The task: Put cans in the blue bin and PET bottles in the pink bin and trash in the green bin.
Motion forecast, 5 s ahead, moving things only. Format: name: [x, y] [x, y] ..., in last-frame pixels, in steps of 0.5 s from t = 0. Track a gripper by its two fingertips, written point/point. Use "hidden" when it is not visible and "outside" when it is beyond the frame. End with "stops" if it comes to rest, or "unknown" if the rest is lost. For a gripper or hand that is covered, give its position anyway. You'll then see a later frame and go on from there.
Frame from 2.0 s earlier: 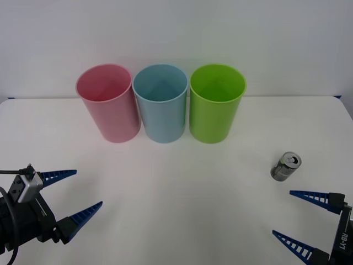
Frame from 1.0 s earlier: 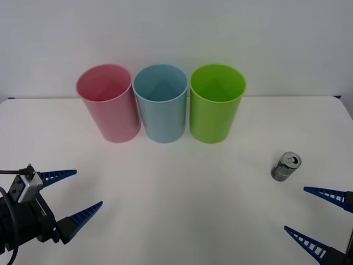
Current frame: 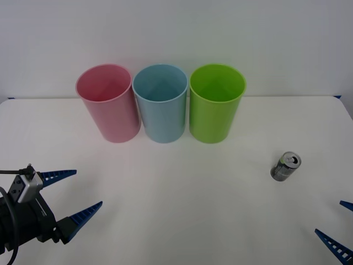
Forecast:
black and silver drink can: [286, 166] [286, 166] [286, 166] [286, 166] [286, 166] [286, 166] [286, 166] [286, 166] [284, 167] [285, 165] [298, 163]
robot's right gripper: [319, 231]/[342, 204] [303, 216]/[327, 197] [291, 199]/[317, 184] [279, 191]/[306, 178] [273, 181]/[300, 169] [268, 173]/[296, 163] [266, 169]/[294, 160] [265, 166]/[291, 158] [276, 162]/[281, 160] [277, 159]/[279, 158] [289, 155]/[291, 154]

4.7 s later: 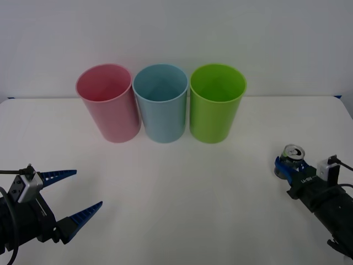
black and silver drink can: [289, 162] [306, 164] [289, 123] [269, 78] [213, 45] [173, 39] [161, 52] [159, 62] [160, 85] hidden hidden
robot's right gripper: [281, 155]/[283, 154] [293, 157]/[296, 155] [290, 127]/[293, 125] [253, 72]/[256, 70] [201, 40]/[204, 38] [162, 33]/[165, 32] [151, 49]/[154, 47] [152, 62]/[154, 60] [147, 68]/[157, 61] [139, 73]/[166, 56] [140, 61]/[168, 44]

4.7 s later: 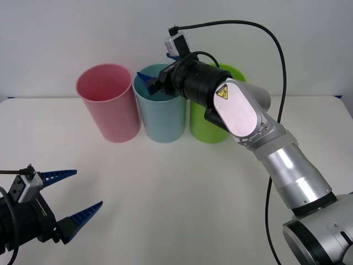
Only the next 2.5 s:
robot's right gripper: [139, 72]/[166, 55] [148, 54]/[176, 37] [188, 79]/[216, 57] [223, 130]/[247, 104] [250, 175]/[273, 145] [266, 205]/[284, 172]

